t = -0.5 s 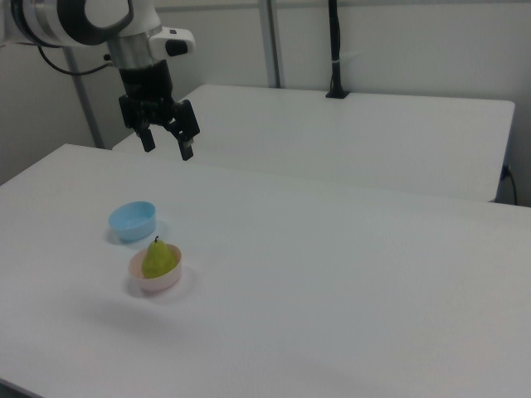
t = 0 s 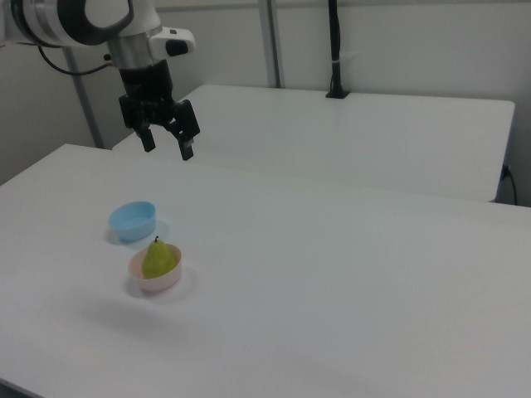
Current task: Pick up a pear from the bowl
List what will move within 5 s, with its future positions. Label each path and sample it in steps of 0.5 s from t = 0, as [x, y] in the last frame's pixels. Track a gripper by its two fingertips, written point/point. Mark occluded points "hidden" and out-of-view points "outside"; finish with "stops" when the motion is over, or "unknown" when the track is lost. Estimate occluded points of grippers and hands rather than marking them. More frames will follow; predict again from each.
green pear: [158, 260] [158, 260] [158, 260] [158, 260] [158, 260] [158, 260] [155, 261] [153, 248] [152, 232] [183, 228] [218, 252]
gripper: [188, 158]/[153, 150] [183, 159]/[146, 153] [160, 188]/[121, 185] [160, 221]/[123, 220] [168, 247]/[132, 245] [169, 258]/[137, 256] [166, 261]/[143, 261] [166, 255]/[143, 254] [164, 234]/[141, 233] [192, 227]/[169, 225] [248, 259]/[225, 254]

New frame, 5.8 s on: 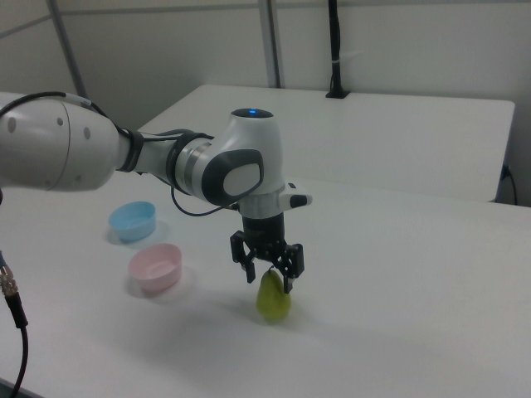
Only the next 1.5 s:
gripper: [287, 292]/[255, 283] [284, 262]/[247, 254] [234, 210]/[200, 202] [175, 168]/[139, 162]

